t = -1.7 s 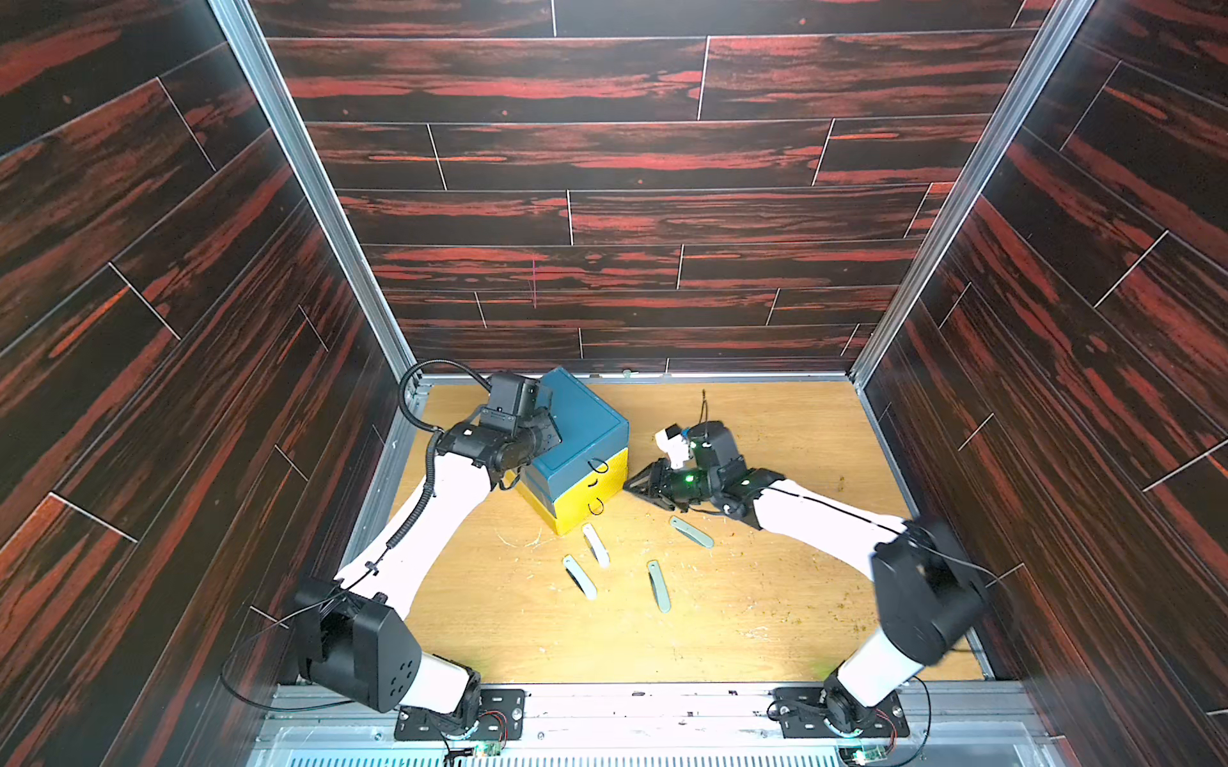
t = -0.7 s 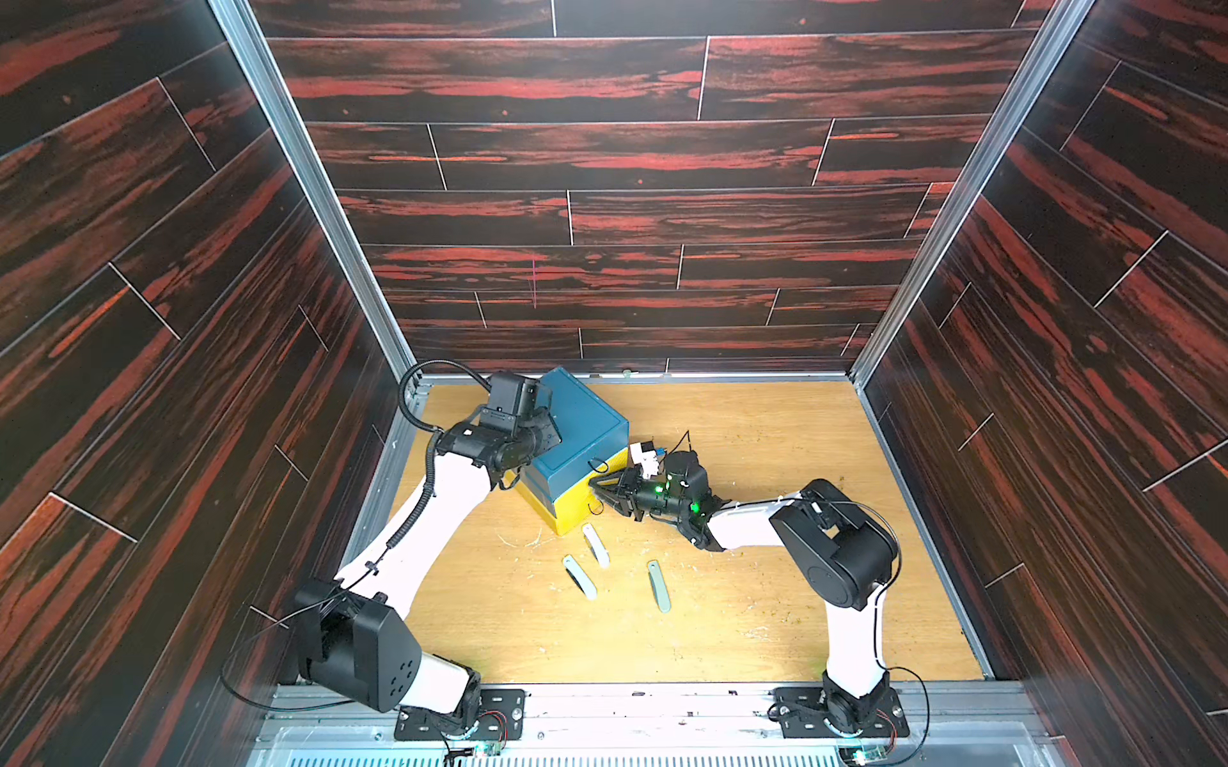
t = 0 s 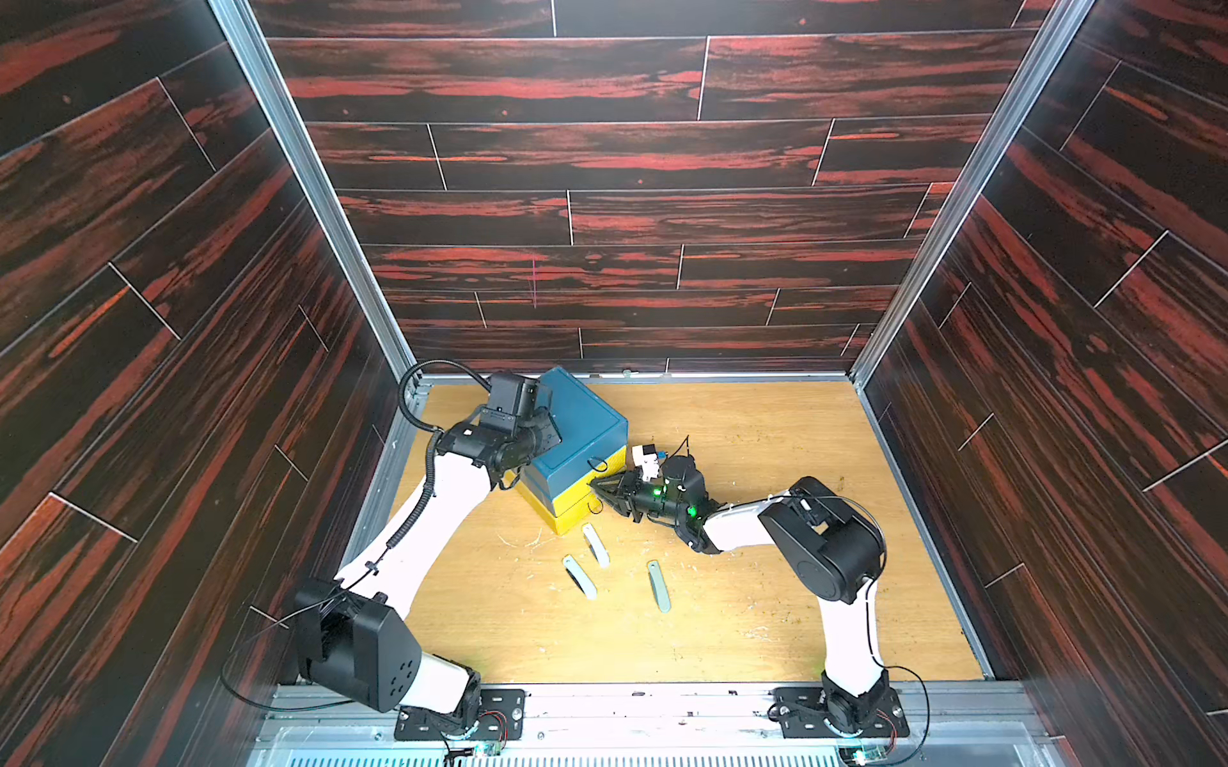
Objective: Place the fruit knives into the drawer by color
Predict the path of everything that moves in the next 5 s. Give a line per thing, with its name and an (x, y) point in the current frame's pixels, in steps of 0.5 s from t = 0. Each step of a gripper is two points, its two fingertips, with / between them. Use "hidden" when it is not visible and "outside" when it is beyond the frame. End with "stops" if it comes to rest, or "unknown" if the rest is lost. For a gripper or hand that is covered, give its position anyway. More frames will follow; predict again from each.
right gripper: (591, 485)/(595, 479) (587, 479)/(591, 474) (584, 473)/(588, 469) (585, 470)/(589, 468) (599, 478)/(602, 476) (615, 489)/(619, 487) (620, 493)/(623, 491) (621, 486)/(627, 481) (653, 501)/(660, 493) (685, 529)/(695, 520) (693, 532)/(704, 522)

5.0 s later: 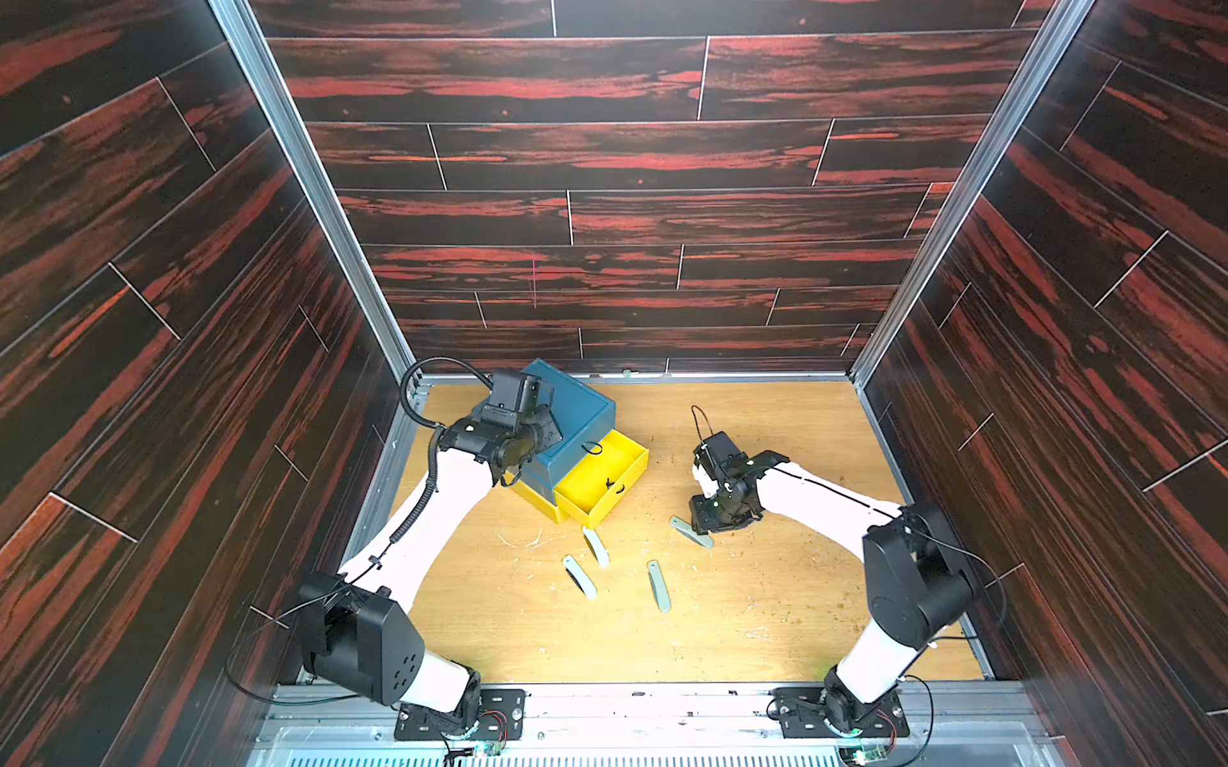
green folding fruit knife: (693, 533) (693, 533) (693, 533) (693, 533) (697, 531) (700, 531) (688, 483) (662, 465) (628, 466) (612, 468) (602, 472)
right gripper: (693, 531)/(704, 522) (690, 537)/(704, 526) (688, 539)/(703, 527) (687, 539)/(702, 527) (693, 537)/(702, 531) (695, 539)/(704, 535) (682, 491)/(692, 488) (657, 469)/(666, 469) (622, 464)/(631, 467) (605, 466)/(615, 469) (597, 470)/(606, 474)

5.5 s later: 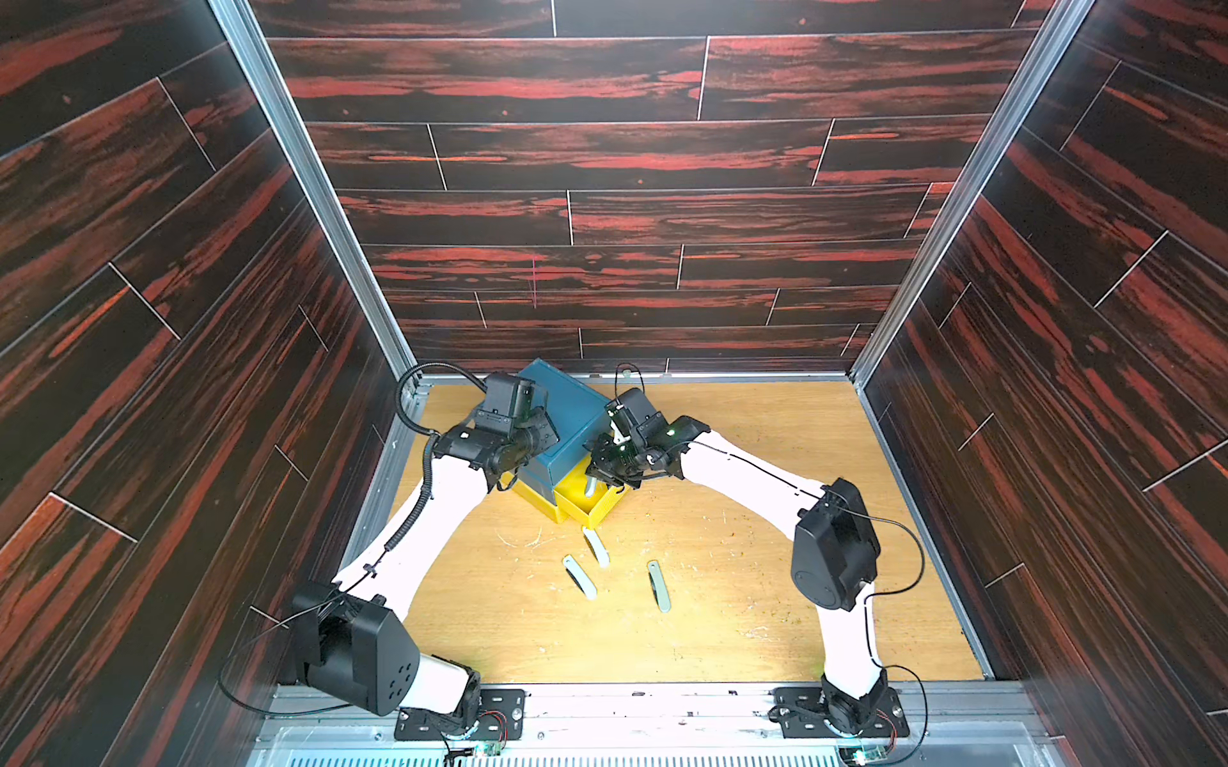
green folding fruit knife: (595, 476) (578, 477) (560, 479) stops
right gripper: (587, 474)/(599, 477) (579, 474)/(597, 481) (584, 476)/(601, 484) (607, 489)/(623, 499) (639, 520)/(653, 530) (657, 556)/(671, 560) (655, 578)/(672, 576) (650, 587)/(668, 583) (649, 589)/(668, 585) (652, 591)/(668, 587) (659, 586)/(671, 582)

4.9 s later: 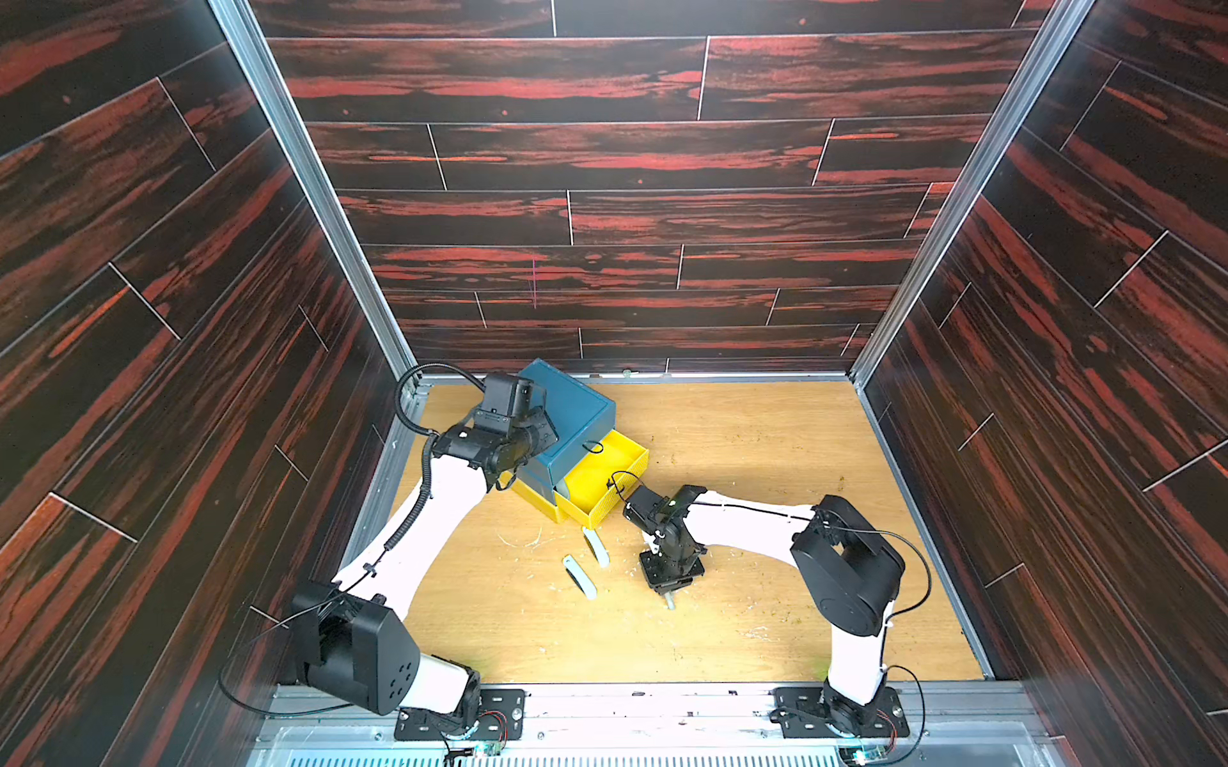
green folding fruit knife: (664, 585) (674, 583) (681, 581) (681, 581) (685, 581) (687, 581) (675, 540) (649, 478) (621, 452) (612, 459) (608, 466)
right gripper: (658, 591)/(670, 587) (662, 569)/(674, 565) (667, 563)/(682, 559) (673, 584)/(691, 580) (679, 587)/(692, 583) (681, 587)/(693, 583) (670, 546)/(681, 543) (642, 484)/(653, 484) (613, 454)/(625, 457) (604, 459)/(616, 463) (601, 466)/(612, 470)

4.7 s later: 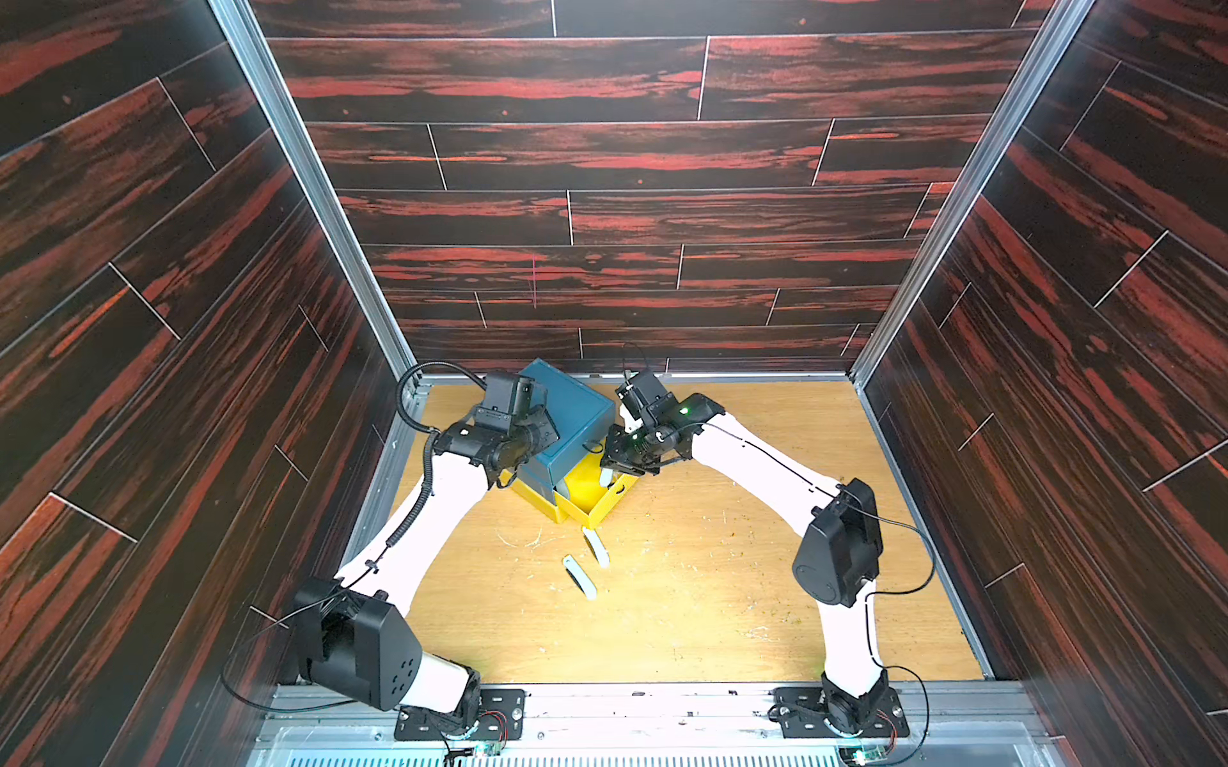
yellow drawer with loop handle: (601, 477) (601, 477) (601, 477) (601, 477) (601, 477) (601, 477) (600, 477) (594, 474) (581, 467) stops
green folding fruit knife: (610, 464) (607, 467) (606, 468) (606, 469) (594, 481) (579, 481) (579, 481) (578, 479) hidden hidden hidden
right gripper: (602, 464)/(614, 468) (599, 467)/(611, 471) (599, 468)/(610, 472) (598, 468)/(610, 472) (603, 470)/(620, 477) (626, 479)/(637, 485) (636, 488)/(643, 492) (617, 480)/(623, 481) (596, 473)/(600, 473) stops

